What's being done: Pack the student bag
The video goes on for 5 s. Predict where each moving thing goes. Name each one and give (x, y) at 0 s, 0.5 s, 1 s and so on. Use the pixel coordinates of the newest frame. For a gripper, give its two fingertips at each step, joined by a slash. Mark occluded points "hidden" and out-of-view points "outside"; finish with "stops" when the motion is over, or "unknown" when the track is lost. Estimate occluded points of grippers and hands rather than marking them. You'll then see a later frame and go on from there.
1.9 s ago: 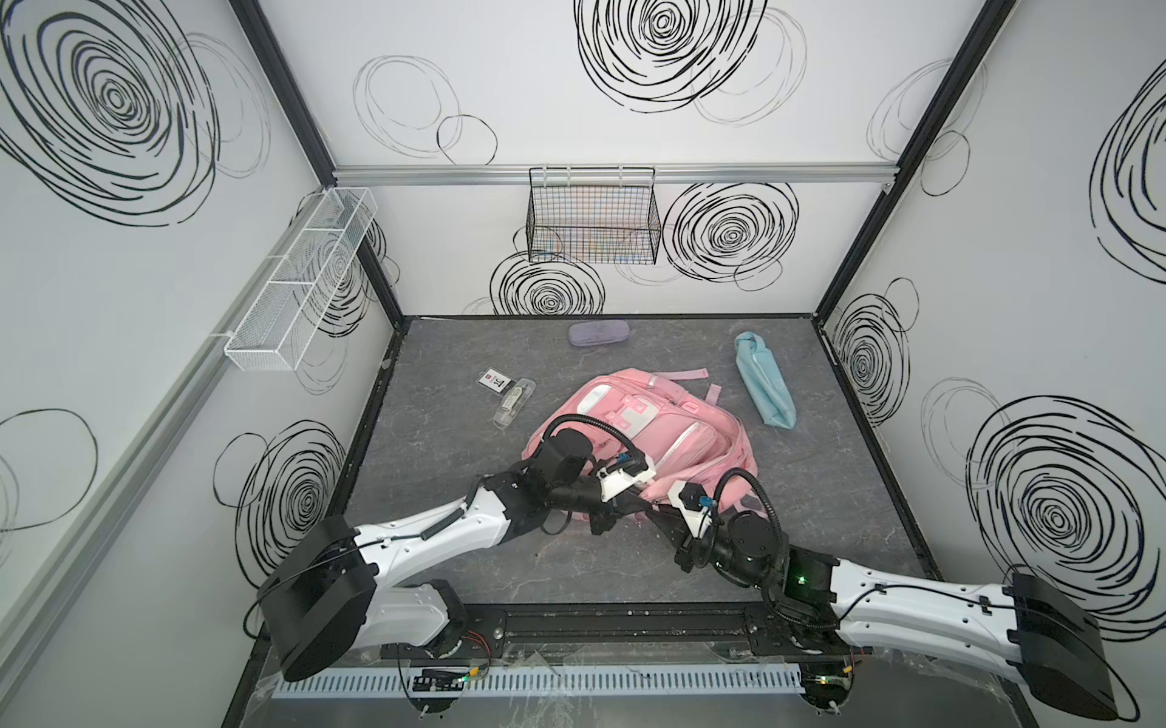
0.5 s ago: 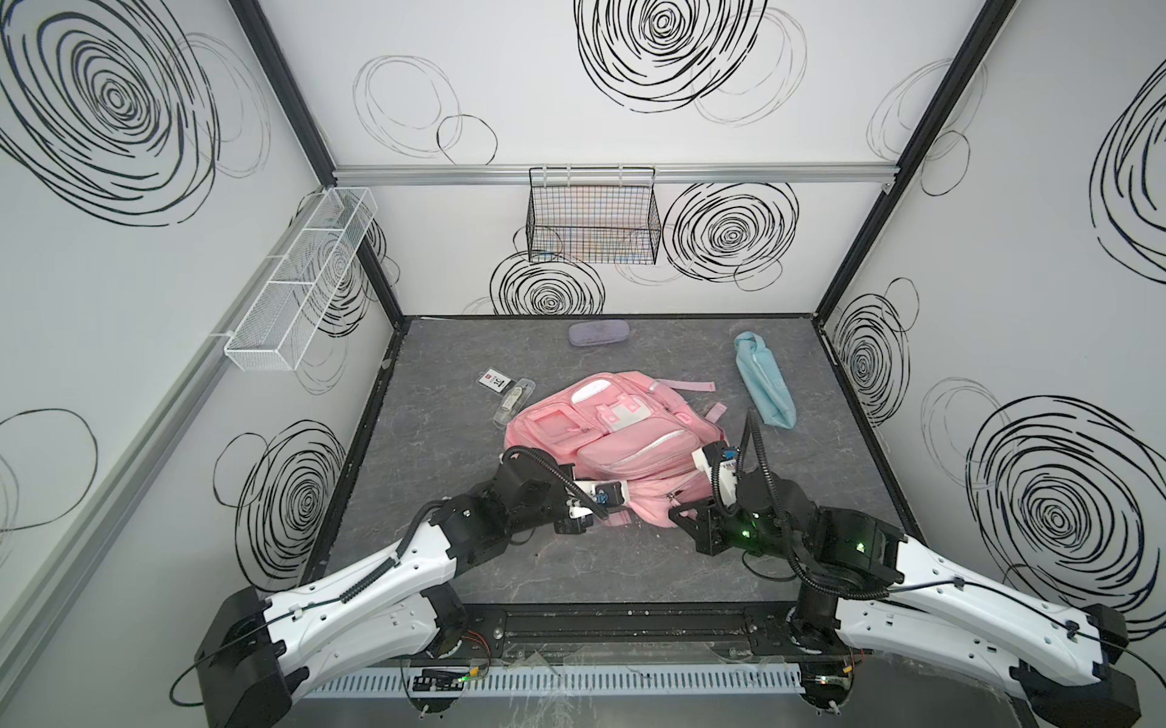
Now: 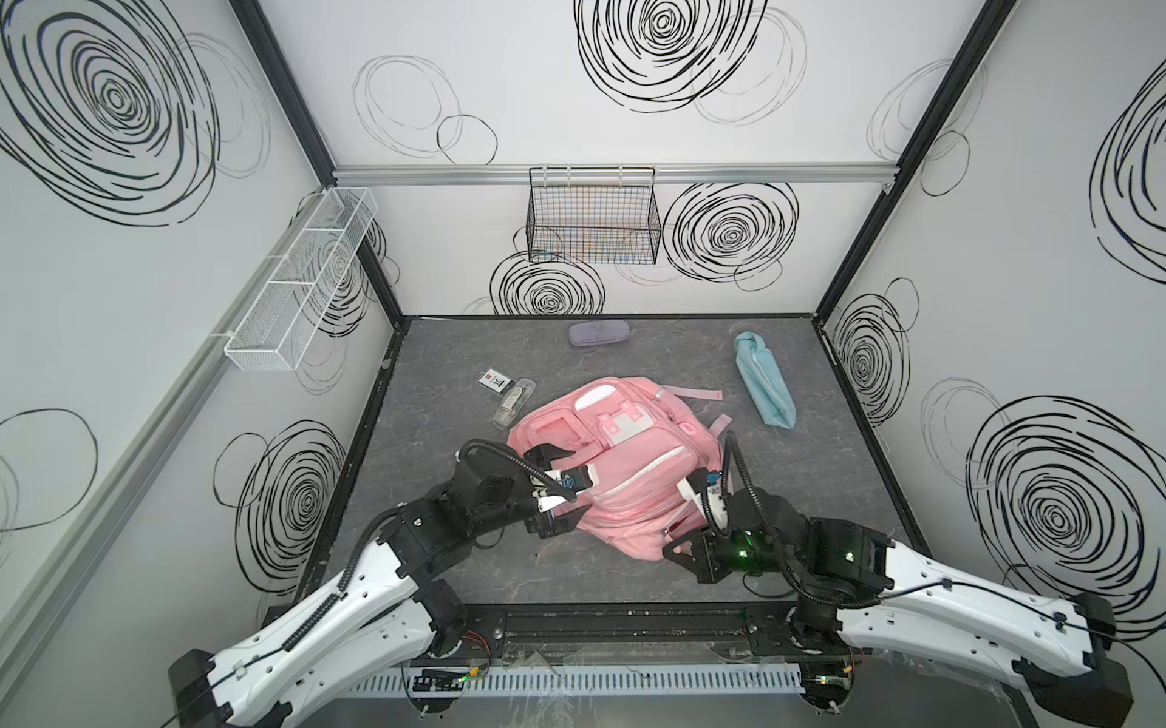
pink backpack: (619, 462) (616, 477) (616, 475) (613, 461) (607, 455) (613, 452) (619, 466) (618, 463) (618, 454) (602, 439) (519, 418)
small white eraser: (494, 380) (494, 380) (494, 380) (494, 380) (494, 380) (494, 380) (494, 380) (494, 380) (494, 380) (487, 379) (452, 373)
robot's left gripper: (577, 456)/(591, 505) (618, 527)/(617, 563) (625, 537)/(625, 538) (596, 498)/(597, 499) (567, 475)/(568, 476) (567, 458)/(567, 458) (579, 436)/(602, 485) (623, 514)/(627, 531) (614, 502)/(615, 503) (580, 473)/(580, 474) (471, 440)/(472, 441)
robot's right gripper: (661, 557)/(662, 557) (642, 579)/(642, 579) (651, 566)/(652, 566) (673, 527)/(673, 527) (674, 519)/(674, 519) (682, 515)/(682, 515) (669, 538)/(669, 538) (655, 544)/(655, 544) (680, 509)/(681, 509) (696, 502)/(696, 502) (721, 508)/(721, 508)

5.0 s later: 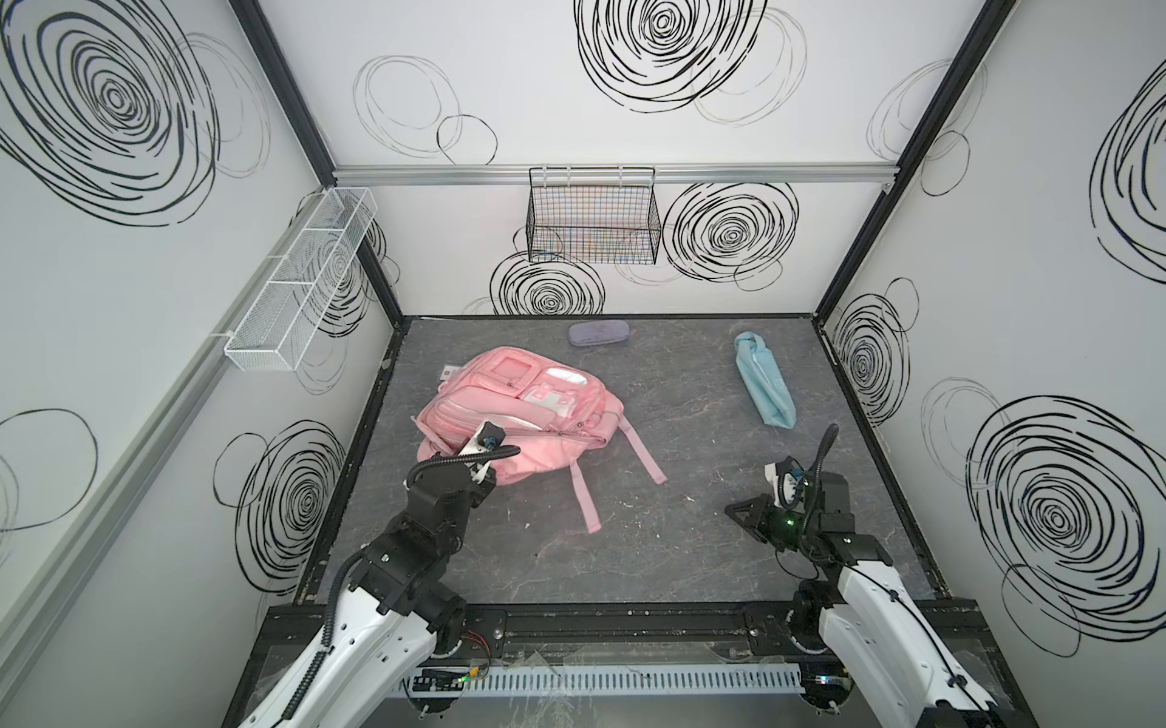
pink backpack: (519, 415) (509, 452) (543, 492) (558, 506) (559, 508) (559, 507) (559, 506) (559, 506) (560, 506) stops
small white eraser: (454, 373) (422, 367) stops
robot's left gripper: (468, 440)/(470, 440) (540, 477)/(541, 478) (626, 556)/(626, 557) (565, 445)/(600, 492) (499, 455)/(537, 451) (503, 467)/(538, 455) (503, 467)/(536, 453) (501, 464)/(534, 449) (501, 463)/(534, 449) (554, 433)/(592, 441) (563, 418)/(593, 424)
robot's right gripper: (723, 509)/(723, 509) (677, 472)/(684, 473) (687, 437)/(699, 440) (652, 461)/(667, 459) (600, 446)/(615, 444) (599, 448)/(613, 449) (598, 444)/(607, 446) (599, 437)/(608, 439) (598, 436)/(599, 437) (603, 428)/(603, 428) (607, 418)/(608, 418)

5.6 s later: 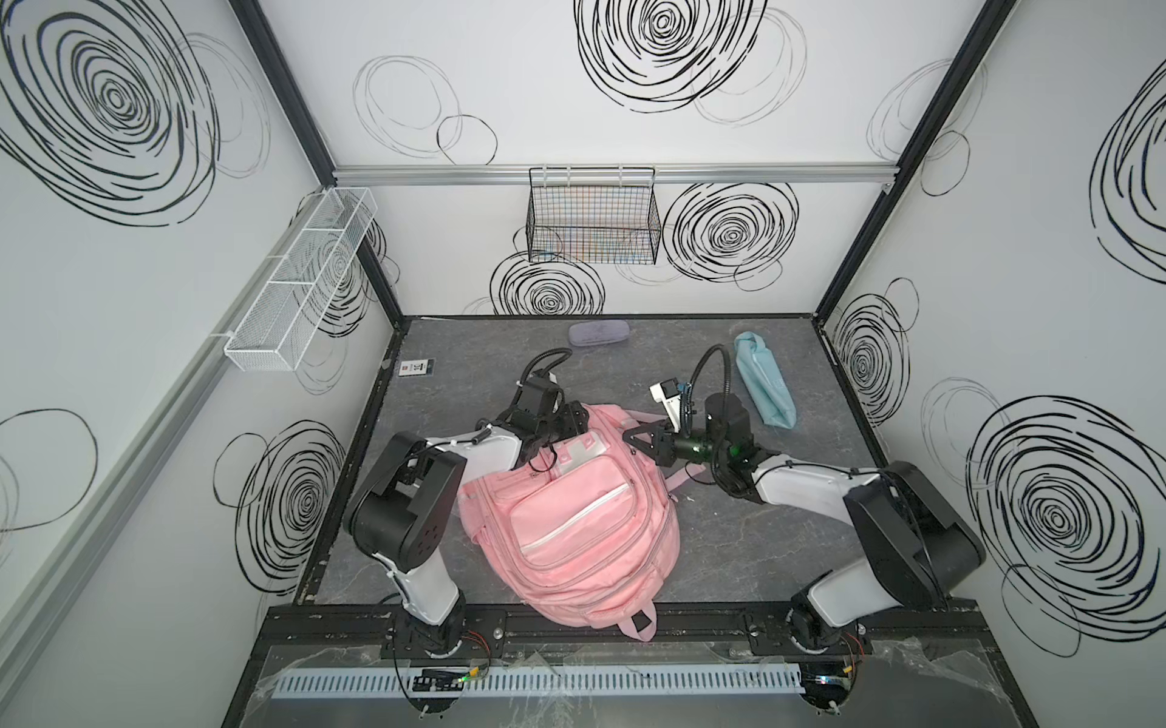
pink backpack: (572, 513) (581, 506) (583, 491) (581, 476) (575, 464) (565, 454) (562, 452) (571, 446) (589, 445) (596, 442) (599, 444)
robot's left gripper: (561, 426)/(586, 418) (568, 406)/(604, 408) (621, 467)/(656, 489) (638, 477)/(639, 477) (610, 431)/(612, 431) (602, 416)/(604, 416) (600, 405)/(602, 405) (615, 382)/(617, 382) (621, 369)/(622, 368) (625, 367)/(627, 366) (633, 371)/(634, 371)
robot's right gripper: (623, 438)/(623, 437) (635, 433)/(636, 433) (637, 421)/(637, 421) (642, 417)/(642, 417) (644, 410)/(645, 410) (645, 434)/(645, 434) (606, 496)/(606, 495) (571, 512)/(572, 511) (632, 457)/(652, 432) (761, 370)/(794, 383) (754, 376)/(762, 378)

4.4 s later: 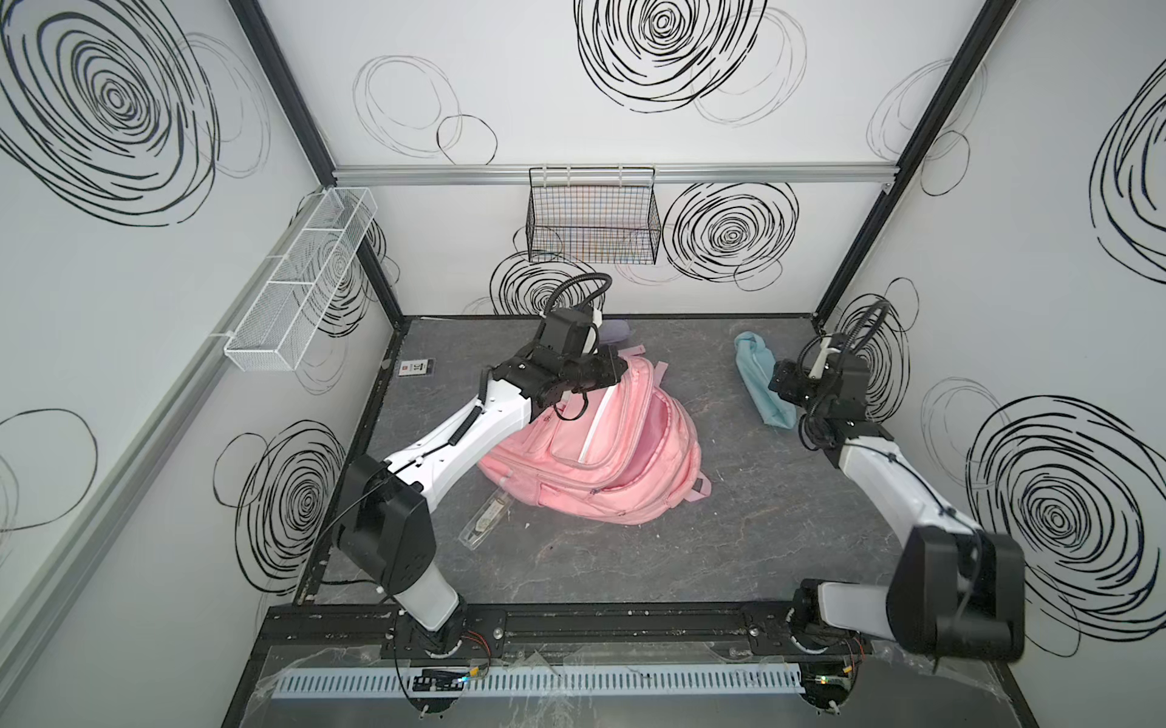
pink backpack: (596, 442) (598, 444) (603, 441) (614, 436) (623, 435) (622, 436) (625, 436) (624, 426) (623, 415) (613, 407) (608, 405)
teal fabric pouch: (765, 380) (764, 383) (717, 386) hidden hidden hidden hidden hidden hidden hidden hidden
robot's left gripper: (624, 365)/(626, 365) (632, 371)/(634, 371) (637, 363)/(638, 362) (651, 365)/(652, 365) (666, 360)/(668, 360) (667, 361)/(668, 361) (669, 361)/(670, 360) (680, 361)/(681, 360) (660, 347)/(661, 347) (644, 338)/(645, 338) (645, 340)/(646, 340)
robot's right gripper: (771, 361)/(806, 374) (751, 374)/(768, 378) (731, 366)/(731, 366) (660, 415)/(660, 415) (632, 401)/(632, 401) (626, 397)/(628, 411) (668, 423)/(683, 424) (569, 548)/(569, 501) (521, 534)/(516, 492) (496, 540)/(484, 501) (487, 534)/(477, 504)

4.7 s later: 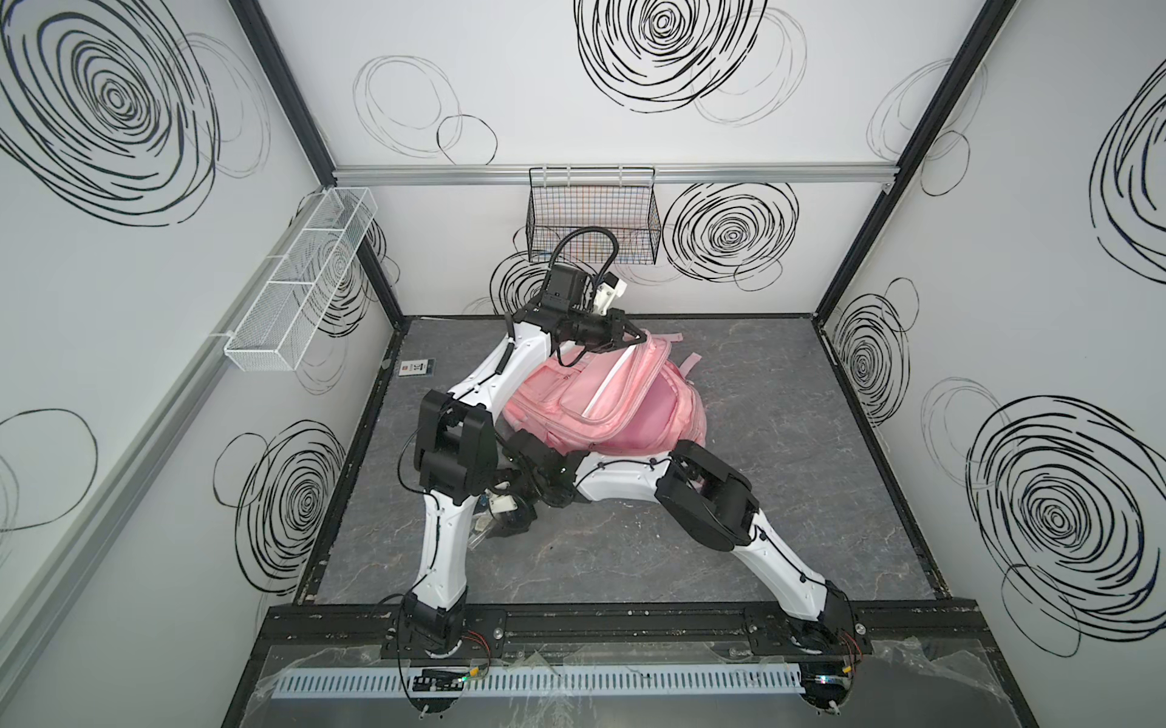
pink backpack: (609, 404) (608, 406) (607, 408) (609, 413) (618, 423) (626, 431) stops
clear plastic case: (486, 522) (511, 532) (536, 542) (637, 464) hidden (652, 457) hidden hidden hidden hidden hidden
robot's left gripper: (645, 339)/(646, 338) (645, 340)/(646, 340) (644, 341)/(645, 341) (646, 343)/(647, 343) (656, 348)/(657, 348) (670, 355)/(671, 355) (681, 381)/(682, 380) (629, 331)/(644, 325) (564, 294)/(593, 297) (553, 316)/(583, 324) (556, 311)/(579, 337)
robot's right gripper: (488, 536)/(475, 499) (499, 540)/(490, 513) (544, 554)/(541, 532) (627, 501)/(637, 484) (673, 446)/(687, 442) (626, 409)/(641, 409) (682, 421)/(706, 422) (712, 377)/(742, 381) (638, 361)/(661, 354) (618, 369)/(637, 360) (607, 378)/(625, 368)

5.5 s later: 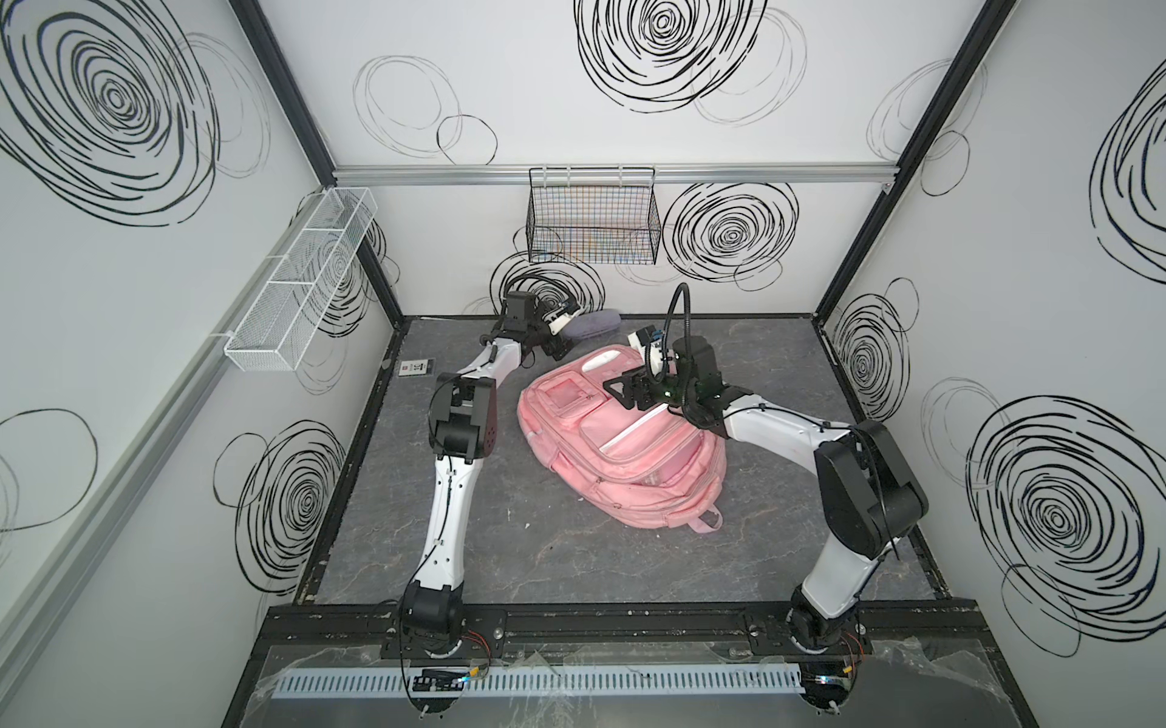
robot's left gripper: (563, 314)/(581, 341) (564, 308)/(583, 334) (562, 324)/(582, 346) (561, 299)/(583, 321) (560, 309)/(586, 323) (563, 313)/(589, 318) (571, 327)/(593, 326) (586, 330)/(606, 329) (588, 331)/(607, 329) stops
robot's right gripper: (601, 386)/(618, 376) (605, 384)/(622, 375) (635, 306)/(652, 306) (609, 309)/(624, 313) (608, 308)/(621, 316) (607, 321)/(619, 330) (610, 315)/(621, 324) (620, 317)/(632, 327) (610, 320)/(621, 330) stops

